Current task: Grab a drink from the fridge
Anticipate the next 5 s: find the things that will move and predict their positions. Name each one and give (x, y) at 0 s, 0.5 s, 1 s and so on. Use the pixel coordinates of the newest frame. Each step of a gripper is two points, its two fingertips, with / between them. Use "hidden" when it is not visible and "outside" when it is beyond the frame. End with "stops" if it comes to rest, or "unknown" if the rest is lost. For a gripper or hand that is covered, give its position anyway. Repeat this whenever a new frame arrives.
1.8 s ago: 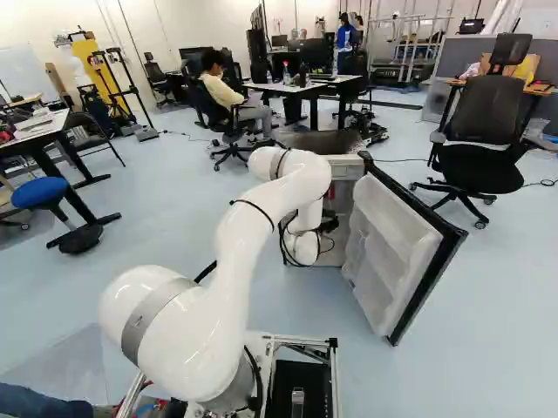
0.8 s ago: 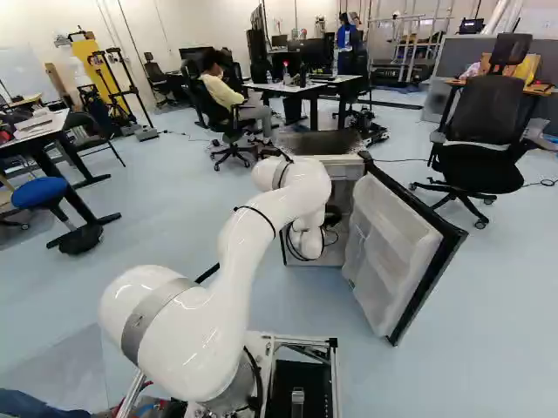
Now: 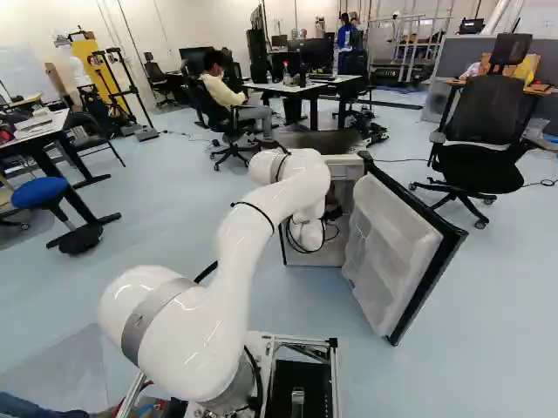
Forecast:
robot gripper: (314, 210)/(340, 211) (314, 210)/(340, 211) (315, 210)/(340, 211) (316, 208)/(342, 209) (318, 206)/(343, 207) (319, 205)/(344, 206) (320, 204)/(344, 205) stops

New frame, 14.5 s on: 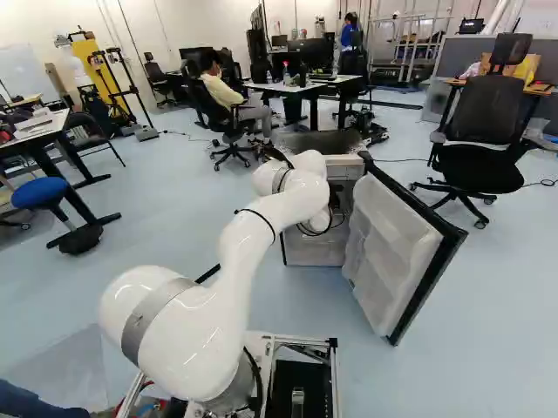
red soda can: (330, 197) (330, 198) (330, 199) (330, 200) (329, 201) (328, 202) (325, 203) (321, 202) (317, 201) (312, 199) (308, 198)
robot gripper: (325, 196)/(337, 197) (324, 197)/(337, 198) (324, 198)/(336, 199) (323, 199)/(336, 200) (323, 200)/(335, 201) (322, 201)/(334, 202) (319, 202)/(332, 203) (315, 201)/(328, 202) (310, 200)/(324, 201) (305, 199)/(320, 199) (301, 197)/(316, 198)

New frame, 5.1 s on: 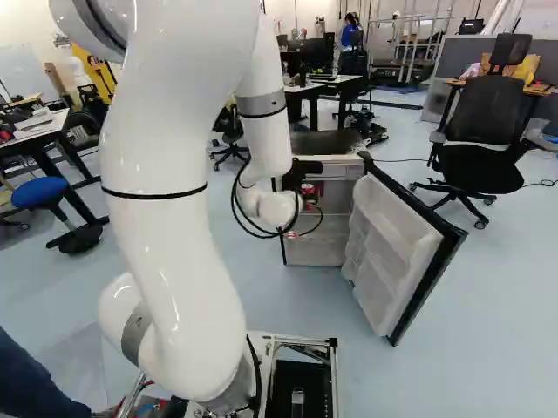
red soda can: (308, 197) (307, 194) (306, 190) (306, 187) (306, 182) (306, 176) (305, 161) (305, 149) (305, 144) (306, 140) (308, 137)
robot gripper: (301, 196)/(316, 197) (299, 193)/(315, 194) (298, 189)/(315, 190) (298, 185)/(315, 186) (298, 180)/(315, 181) (298, 173)/(315, 174) (297, 158)/(314, 159) (297, 146)/(314, 147) (298, 140)/(314, 141) (299, 136)/(315, 137) (301, 134)/(316, 135)

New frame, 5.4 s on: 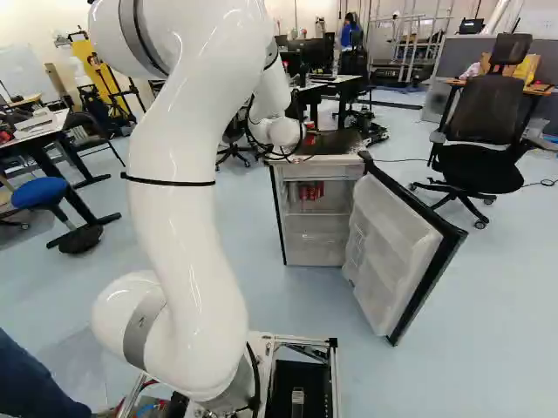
robot gripper: (303, 132)/(317, 133) (303, 132)/(318, 133) (303, 133)/(318, 134) (303, 135)/(318, 136) (303, 137)/(318, 138) (303, 138)/(319, 138) (295, 137)/(328, 138) (294, 138)/(328, 139) (308, 143)/(339, 148) (333, 145)/(354, 155) (350, 146)/(365, 158)

